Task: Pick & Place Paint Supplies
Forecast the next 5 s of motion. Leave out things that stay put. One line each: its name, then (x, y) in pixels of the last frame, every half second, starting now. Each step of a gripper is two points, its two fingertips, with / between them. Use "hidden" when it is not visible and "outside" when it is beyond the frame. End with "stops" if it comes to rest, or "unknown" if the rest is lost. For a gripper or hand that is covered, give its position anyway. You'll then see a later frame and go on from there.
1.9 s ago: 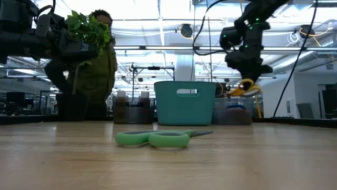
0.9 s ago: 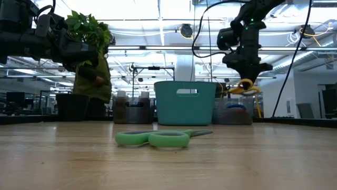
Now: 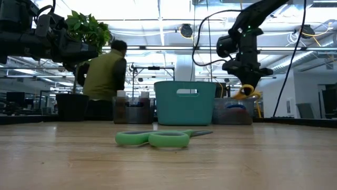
yellow-handled scissors: (245, 94) (242, 98) (236, 106) (235, 109) stops
robot's left gripper: (99, 54)/(97, 50) (99, 54)/(97, 50) (99, 54)/(97, 50) (99, 54)/(97, 50) (99, 54)/(97, 50) (99, 54)/(97, 49) (100, 48)/(98, 41) outside (187, 21)/outside (148, 121)/(171, 111) (152, 119)/(174, 109)
robot's right gripper: (251, 92)/(251, 92) (245, 97)/(247, 97) (231, 95)/(238, 96) (227, 64)/(231, 69) (248, 4)/(240, 17) (272, 13)/(261, 25) (266, 21)/(257, 31) (266, 21)/(257, 31) (265, 21)/(257, 31) (265, 22)/(257, 32) (265, 26)/(257, 35)

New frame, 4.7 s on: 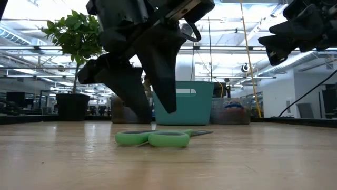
green-handled scissors: (161, 138) (163, 137) (165, 137) (165, 136) (167, 123) (194, 71) (208, 45) (210, 43) (209, 41) (209, 42) (220, 46)
robot's left gripper: (150, 120)/(173, 111) (152, 129)/(174, 122) (119, 151)/(134, 155) (127, 159)/(133, 163) (150, 131)/(158, 131) (187, 66)/(195, 63) (204, 50)/(210, 47) (204, 51)/(209, 50) (204, 47)/(209, 47) (206, 48)/(211, 47) (213, 51)/(215, 50)
robot's right gripper: (265, 23)/(257, 33) (265, 26)/(257, 35) (265, 26)/(257, 35) (265, 26)/(257, 35) (265, 27)/(257, 36) (264, 28)/(257, 36) (252, 41)/(248, 48) (234, 35)/(234, 43) (218, 37)/(219, 51) (207, 37)/(208, 46) (209, 40)/(210, 42)

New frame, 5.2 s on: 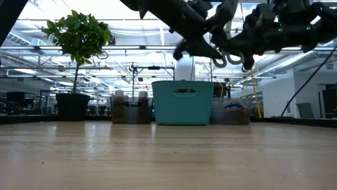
green-handled scissors: (227, 49) (263, 62) (265, 63) (259, 53) (244, 20) (229, 26) (220, 43) (220, 36) (224, 24) (225, 23) (227, 25)
robot's left gripper: (222, 58)/(232, 53) (229, 46)/(245, 28) (236, 35)/(245, 18) (239, 29)/(240, 29) outside (206, 4)/(206, 4) (195, 30)/(195, 30) (194, 24)/(194, 24) (197, 15)/(197, 15) (198, 15)/(199, 13) (187, 25)/(191, 14)
robot's right gripper: (217, 43)/(217, 45) (252, 57)/(251, 59) (254, 55)/(254, 56) (254, 58)/(253, 60) (263, 58)/(255, 67) (234, 60)/(233, 63) (234, 63)/(235, 61) (229, 38)/(232, 41) (228, 23)/(229, 29) (228, 22)/(228, 23) (233, 28)/(233, 28)

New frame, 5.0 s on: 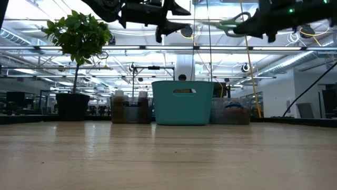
green-handled scissors: (227, 25) (230, 50) (233, 74) (234, 95) (232, 102) stops
robot's left gripper: (187, 25)/(191, 14) (181, 45)/(188, 36) (188, 39)/(195, 28) (189, 38)/(196, 27) (189, 37)/(196, 26) (186, 45)/(193, 37) (163, 44)/(167, 36) (114, 37)/(112, 28) (99, 47)/(95, 38) stops
robot's right gripper: (233, 28)/(233, 28) (251, 59)/(252, 59) (245, 86)/(245, 85) (240, 92)/(240, 91) (239, 93)/(239, 90) (245, 54)/(247, 54) (258, 39)/(259, 42) (259, 38)/(260, 41) (259, 46)/(260, 49) (257, 55)/(258, 58) (256, 58)/(256, 60)

